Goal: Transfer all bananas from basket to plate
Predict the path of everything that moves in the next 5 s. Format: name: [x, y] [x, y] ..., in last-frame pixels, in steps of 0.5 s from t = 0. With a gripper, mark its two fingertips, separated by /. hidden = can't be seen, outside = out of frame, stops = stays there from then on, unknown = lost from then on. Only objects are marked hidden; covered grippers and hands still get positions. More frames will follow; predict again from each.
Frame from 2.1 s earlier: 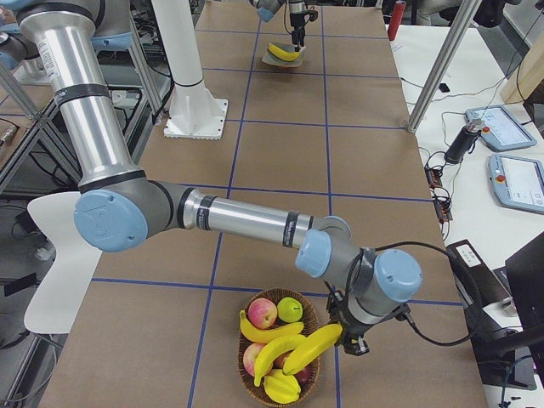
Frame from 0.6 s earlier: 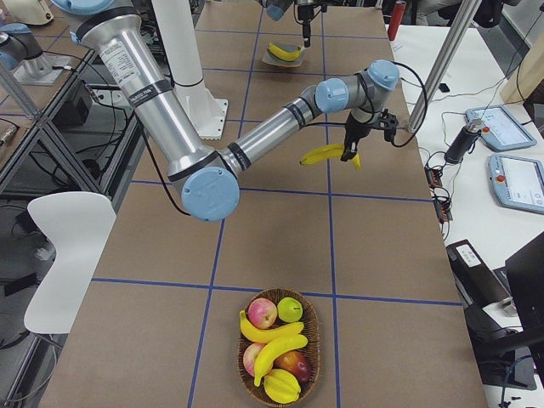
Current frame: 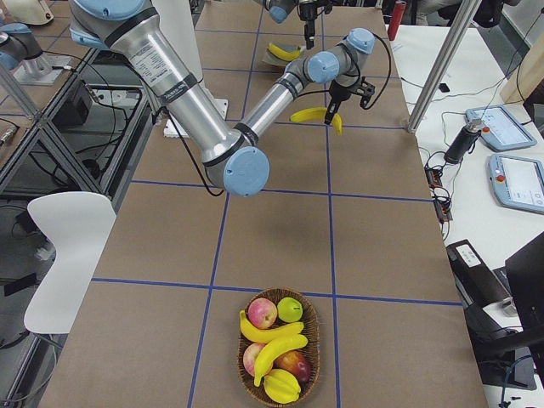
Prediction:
long yellow banana: [317, 115] [316, 103] [315, 92] [312, 89] [309, 89] [307, 89] [305, 89] [305, 88] [304, 89] [304, 89] [307, 93]
robot's left gripper: [308, 50]/[310, 48] [299, 60]/[301, 57] [292, 71]/[292, 67] [293, 79]/[293, 76] [297, 82]/[297, 80] [299, 85]/[299, 83] [301, 87]/[301, 85] [301, 89]/[301, 88] [300, 91]/[300, 90] stops
robot's right gripper: [330, 116]/[327, 123] [333, 100]/[329, 107] [328, 94]/[323, 100] [322, 92]/[318, 98] [320, 91]/[316, 97] [318, 92]/[313, 98] [316, 91]/[312, 97] [316, 90]/[311, 96] [316, 90]/[312, 96] [316, 90]/[312, 96] [317, 86]/[308, 101]

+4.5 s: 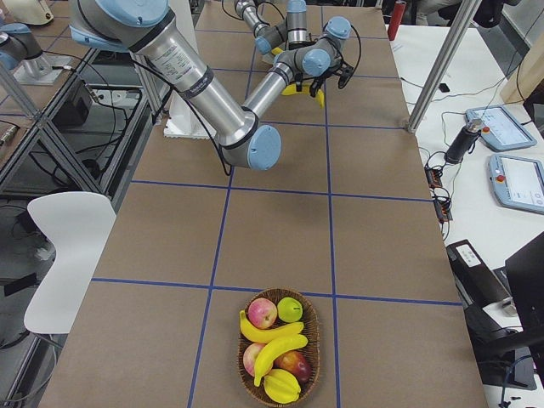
long yellow banana: [304, 89] [307, 93] [310, 96] [305, 82] [297, 63] [290, 43] [290, 42] [290, 42] [290, 43] [289, 47] [287, 50]
robot's left gripper: [299, 92]/[298, 92] [299, 93]/[298, 92] [302, 90]/[301, 90] [300, 72]/[302, 70] [288, 51]/[293, 48] [284, 40]/[290, 37] [284, 40]/[290, 36] [284, 39]/[289, 35] [285, 40]/[292, 35] [281, 39]/[294, 30] [281, 39]/[294, 29]
robot's right gripper: [316, 89]/[312, 96] [317, 86]/[308, 101] [325, 81]/[315, 97] [334, 84]/[324, 101] [335, 87]/[324, 104] [335, 88]/[324, 104] [335, 88]/[324, 104] [334, 89]/[324, 105] stops

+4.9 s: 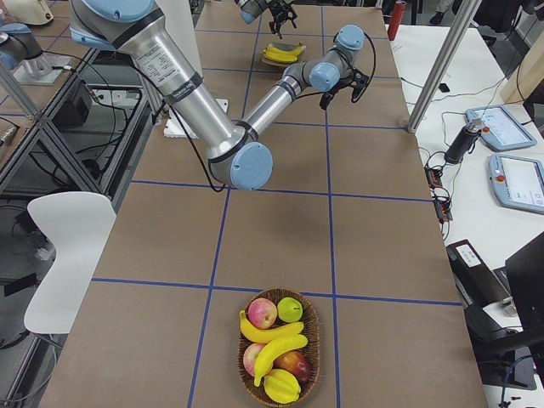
robot's left gripper: [281, 39]/[294, 29] [282, 40]/[295, 30] [299, 41]/[311, 32] [316, 36]/[324, 32] [323, 34]/[331, 31] [324, 35]/[332, 32] stops
robot's right gripper: [334, 92]/[324, 108] [337, 94]/[326, 110] [345, 109]/[337, 128] [350, 147]/[348, 168] [336, 220]/[344, 245] [313, 290]/[330, 318] [278, 331]/[294, 363] [262, 344]/[276, 377] [260, 344]/[273, 373] [260, 345]/[271, 370] [262, 349]/[270, 365]

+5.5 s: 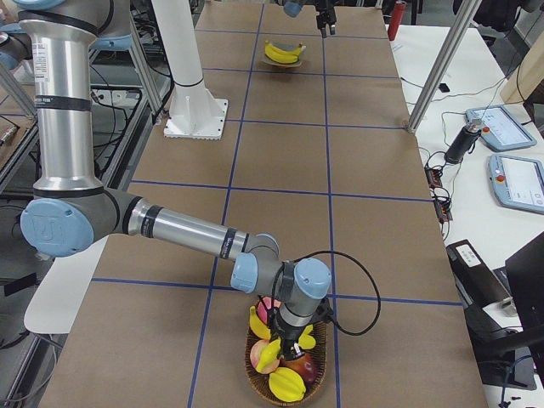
bright yellow banana: [281, 349] [291, 346] [301, 324] [311, 288] [318, 230] [325, 169] [329, 120] [326, 93] [321, 68] [315, 54] [313, 47]
robot's left gripper: [324, 38]/[331, 35] [323, 39]/[331, 36] [324, 41]/[331, 38] [324, 42]/[331, 39] [322, 44]/[330, 42] [322, 48]/[329, 46] [325, 52]/[333, 48] [321, 55]/[330, 48] [313, 55]/[323, 45] [308, 43]/[319, 26] [308, 40]/[320, 21]
robot's right gripper: [273, 343]/[280, 356] [287, 338]/[294, 350] [291, 333]/[297, 347] [300, 287]/[306, 300] [321, 217]/[324, 229] [328, 150]/[330, 160] [322, 112]/[323, 121] [318, 86]/[318, 96] [312, 62]/[311, 72] [303, 44]/[301, 54] [301, 38]/[299, 49]

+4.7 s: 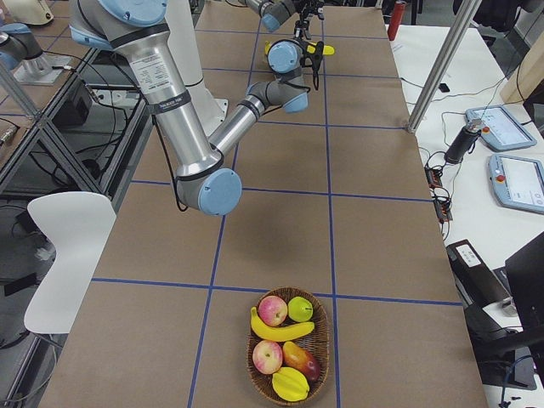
robot's left gripper: [309, 39]/[321, 21] [305, 43]/[317, 23] [302, 52]/[314, 32] [308, 56]/[320, 35] [311, 56]/[323, 35] [312, 55]/[323, 36] [316, 52]/[321, 42] [316, 52]/[321, 43] [317, 53]/[323, 44] [321, 58]/[326, 50] [316, 66]/[319, 63]
robot's right gripper: [301, 42]/[299, 52] [302, 37]/[300, 48] [302, 36]/[300, 47] [300, 35]/[298, 46] [299, 35]/[297, 46] [299, 36]/[297, 46] [299, 35]/[297, 46] [299, 28]/[294, 53] [300, 32]/[294, 58] [324, 72]/[322, 100] [341, 138]/[344, 164]

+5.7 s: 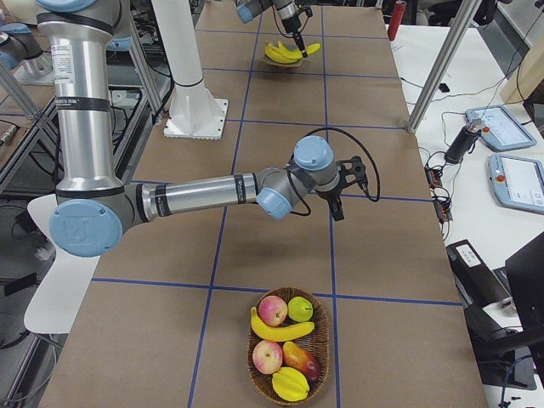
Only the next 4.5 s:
bright yellow banana: [298, 52] [294, 51] [291, 49] [289, 49] [286, 51] [285, 54] stops
robot's left gripper: [304, 55]/[305, 57] [298, 42]/[298, 46] [297, 45]/[297, 49] [293, 51]/[293, 55] [289, 55]/[289, 59] [288, 56]/[288, 60] [287, 56]/[288, 61] [287, 52]/[287, 62] [288, 50]/[288, 59] [292, 50]/[291, 60]
robot's right gripper: [333, 188]/[340, 214] [326, 211]/[333, 236] [323, 216]/[330, 242] [322, 217]/[329, 242] [322, 217]/[329, 242] [321, 216]/[328, 242] [321, 217]/[328, 242] [320, 218]/[327, 243] [316, 231]/[323, 257] [303, 274]/[315, 303]

